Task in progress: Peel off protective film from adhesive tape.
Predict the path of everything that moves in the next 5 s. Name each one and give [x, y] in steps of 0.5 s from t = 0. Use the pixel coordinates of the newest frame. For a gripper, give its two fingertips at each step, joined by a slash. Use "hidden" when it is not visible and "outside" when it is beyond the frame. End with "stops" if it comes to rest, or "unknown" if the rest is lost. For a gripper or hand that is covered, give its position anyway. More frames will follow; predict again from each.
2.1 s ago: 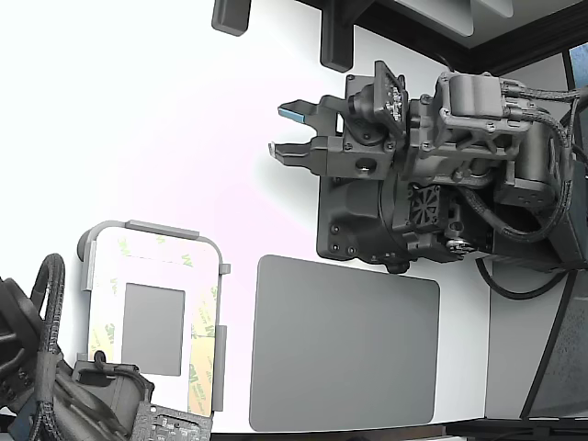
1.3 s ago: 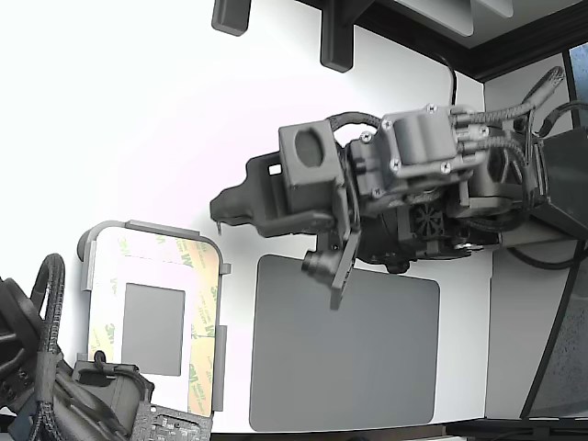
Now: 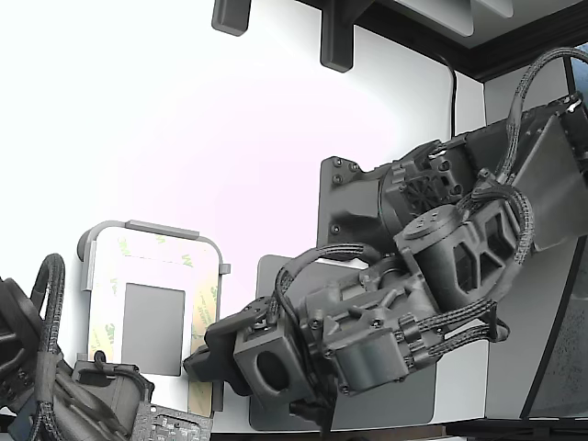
right gripper: [184, 364]/[188, 370] [175, 384]/[179, 390] [164, 388]/[168, 393] [163, 388]/[168, 393] [163, 389]/[168, 394] [164, 392]/[169, 396] [166, 392]/[170, 396] stops

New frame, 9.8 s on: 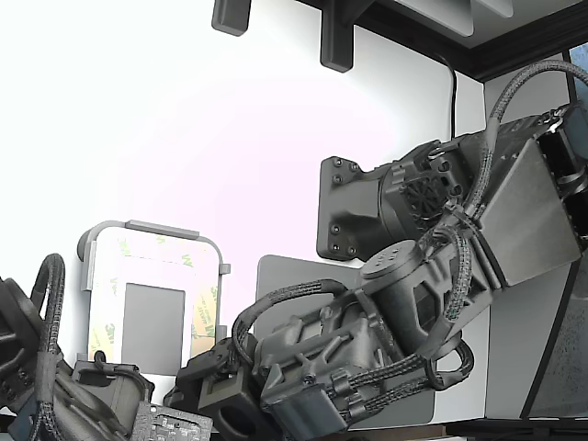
right gripper: [164, 401]/[168, 404] [166, 400]/[170, 404] [168, 399]/[173, 403] [173, 401]/[178, 405] stops

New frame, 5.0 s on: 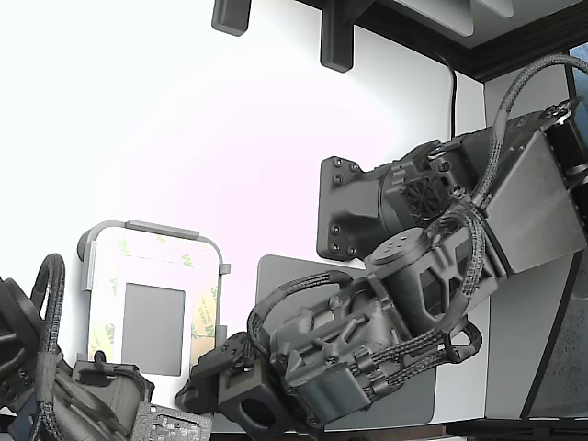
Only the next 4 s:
right gripper: [175, 400]/[180, 404] [178, 399]/[182, 403] [175, 398]/[180, 403] [173, 394]/[178, 399] [171, 390]/[176, 395] [169, 383]/[174, 389] [184, 364]/[186, 344] [249, 258]/[261, 271] [315, 112]/[298, 162]

